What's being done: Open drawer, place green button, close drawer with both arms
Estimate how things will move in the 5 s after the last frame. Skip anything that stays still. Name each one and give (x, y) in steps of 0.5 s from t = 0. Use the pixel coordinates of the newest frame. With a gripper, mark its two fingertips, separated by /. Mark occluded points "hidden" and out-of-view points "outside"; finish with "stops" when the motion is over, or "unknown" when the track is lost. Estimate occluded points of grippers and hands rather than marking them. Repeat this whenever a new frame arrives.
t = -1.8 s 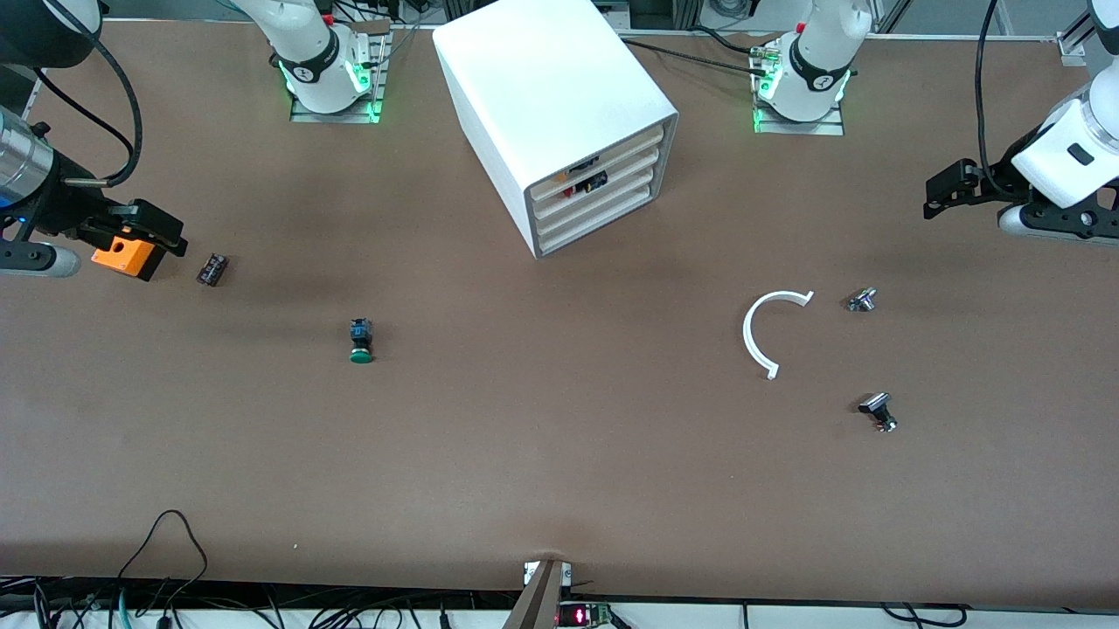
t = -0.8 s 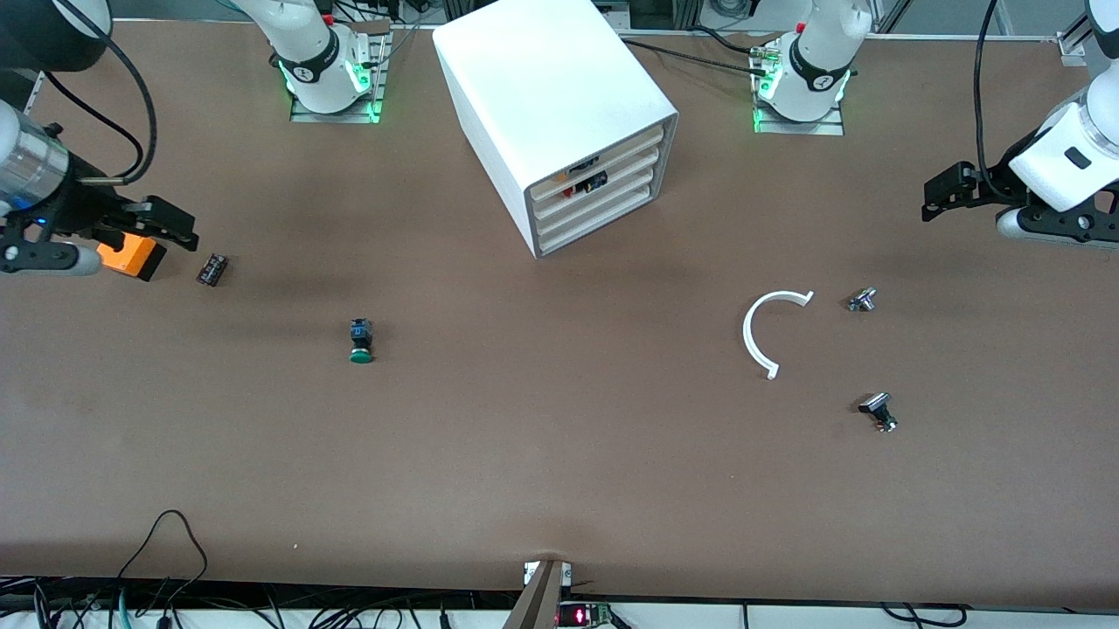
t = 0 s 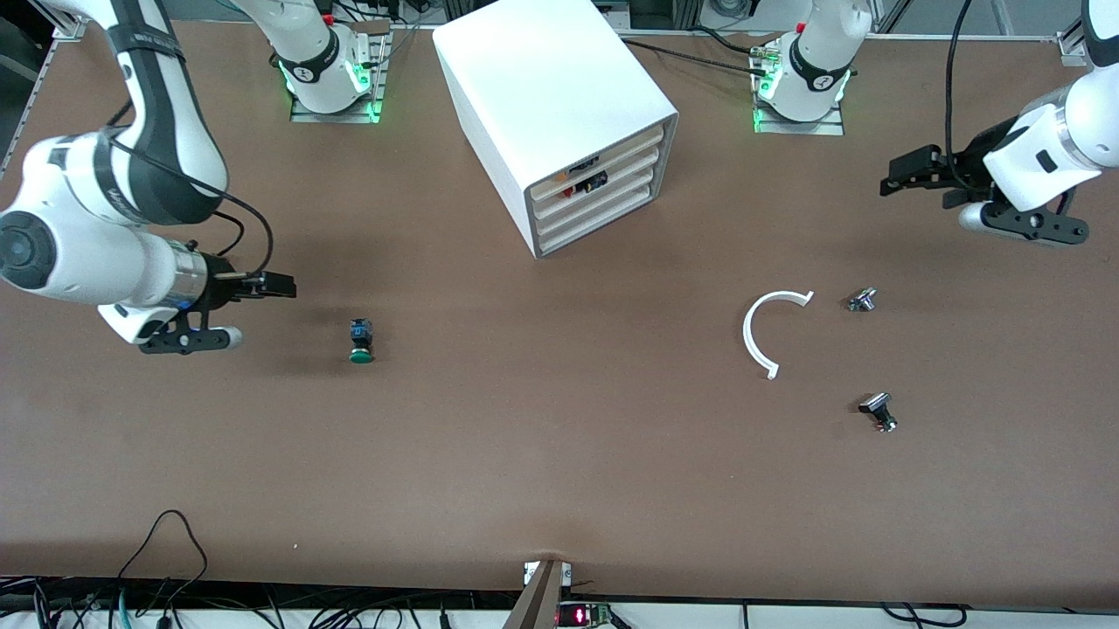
green push button: (360, 341) (360, 341) (360, 341) (360, 341) (360, 341) (360, 342) (360, 346) (386, 344) (417, 344) (454, 339) (505, 318)
white drawer: (573, 171) (573, 171) (573, 171) (573, 171) (573, 171) (573, 171) (573, 171) (573, 171) (573, 171) (578, 178) (591, 198)
robot's left gripper: (883, 190)/(941, 202) (835, 143)/(883, 170) (778, 180)/(810, 215) (698, 210)/(727, 242) (655, 216)/(676, 245) (641, 215)/(650, 231) (629, 204)/(636, 217) (619, 191)/(625, 203) (611, 186)/(615, 198) (611, 189)/(612, 194) (635, 226)/(636, 231)
robot's right gripper: (239, 294)/(290, 291) (293, 315)/(340, 309) (321, 333)/(365, 327) (339, 334)/(381, 327) (349, 334)/(371, 331) (352, 335)/(368, 333) (348, 338)/(365, 337) (381, 327)/(398, 330) (420, 326)/(437, 333) (446, 327)/(461, 337) (477, 320)/(492, 331)

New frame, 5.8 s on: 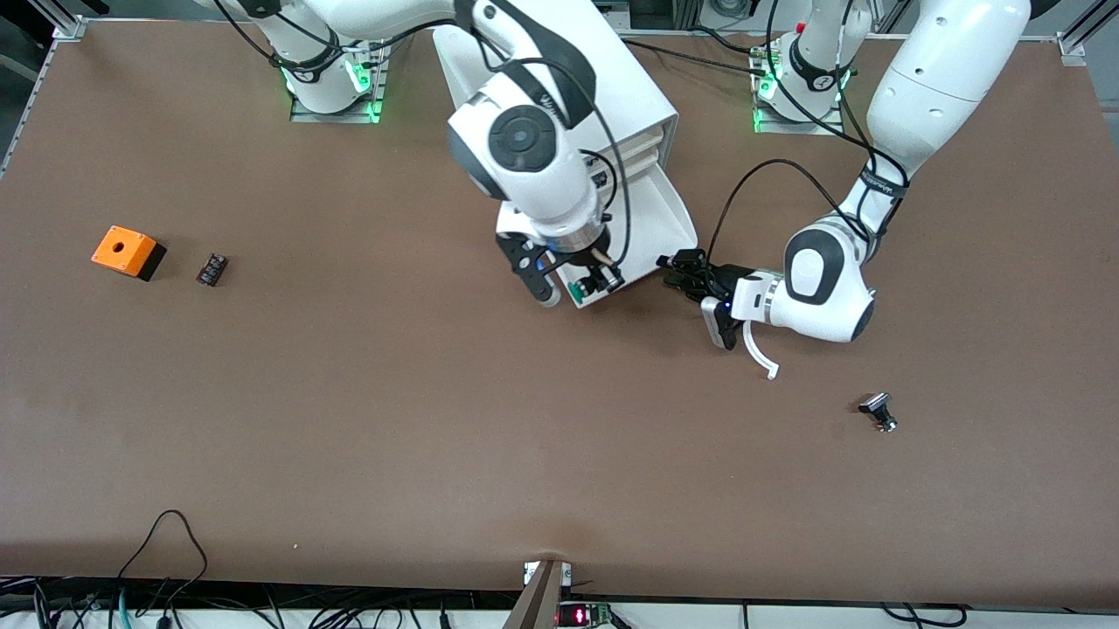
green push button: (591, 283) (622, 268) (629, 264) (629, 264) (629, 264) (629, 264) (629, 264) (629, 264) (629, 264) (629, 263) (615, 240)
white drawer: (614, 232) (614, 232) (614, 232) (614, 232) (614, 232) (614, 232) (614, 232) (614, 232) (614, 232) (613, 232) (599, 209)
robot's left gripper: (657, 262)/(663, 276) (692, 256)/(706, 283) (741, 251)/(770, 272) (788, 254)/(833, 265) (834, 256)/(899, 263) (815, 293)/(878, 294) (732, 321)/(784, 302) (659, 317)/(700, 296) (632, 311)/(670, 289) (626, 291)/(647, 280) (612, 268)/(635, 258)
robot's right gripper: (597, 270)/(608, 284) (630, 257)/(640, 271) (634, 253)/(642, 266) (629, 247)/(645, 272) (606, 264)/(631, 302) (496, 310)/(539, 339) (361, 336)/(416, 349) (246, 315)/(305, 318) (173, 266)/(236, 267) (157, 227)/(221, 228) (150, 226)/(217, 227)

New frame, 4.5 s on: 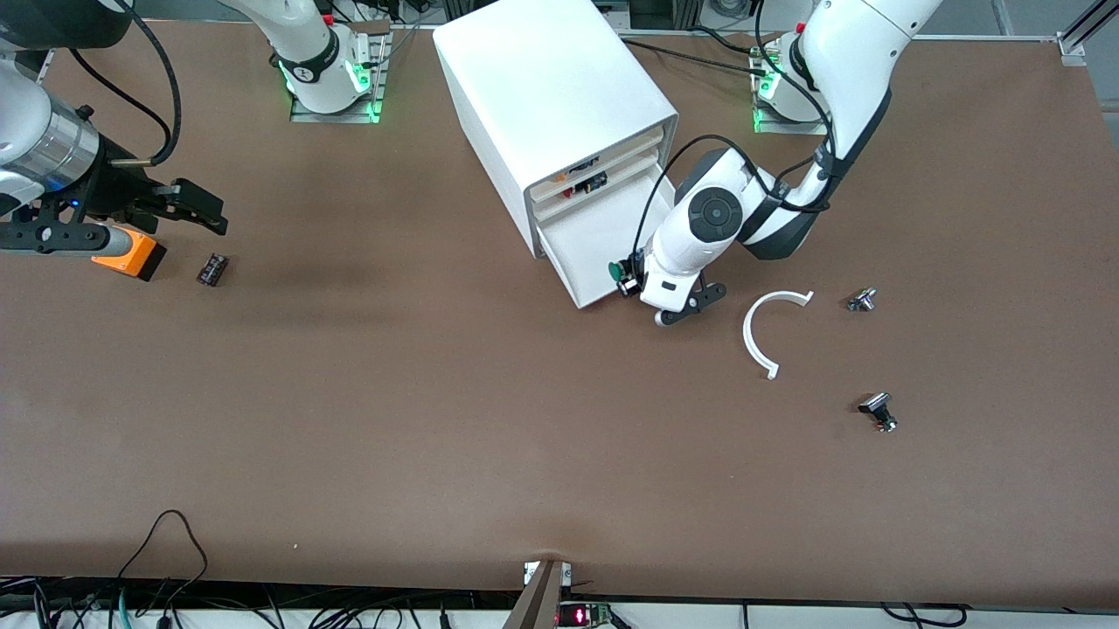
green push button: (629, 264) (615, 242) (594, 210) (592, 204) stops
white drawer: (614, 232) (600, 210) (579, 180) (576, 175) stops
robot's left gripper: (627, 291)/(648, 281) (612, 269)/(636, 259) (583, 237)/(615, 223) (576, 230)/(613, 214) (573, 224)/(611, 207) (572, 219)/(610, 203) (572, 217)/(610, 201) (591, 224)/(632, 208) (668, 242)/(721, 231) (797, 256)/(864, 256) (899, 261)/(971, 275)
robot's right gripper: (157, 227)/(221, 229) (151, 226)/(218, 227) (133, 219)/(201, 222) (119, 213)/(186, 221) (130, 211)/(197, 218) (127, 212)/(195, 217) stops

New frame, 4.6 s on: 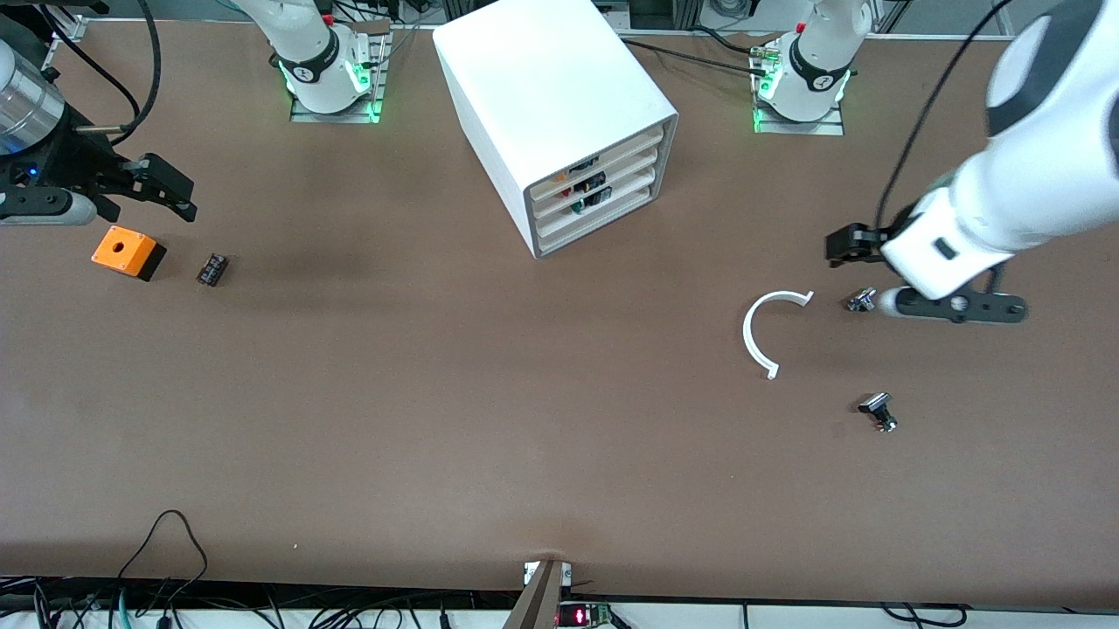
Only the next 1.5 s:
robot's left gripper: (834, 260)/(903, 265) (913, 256)/(986, 274) (938, 259)/(1008, 271) (938, 252)/(1010, 264)

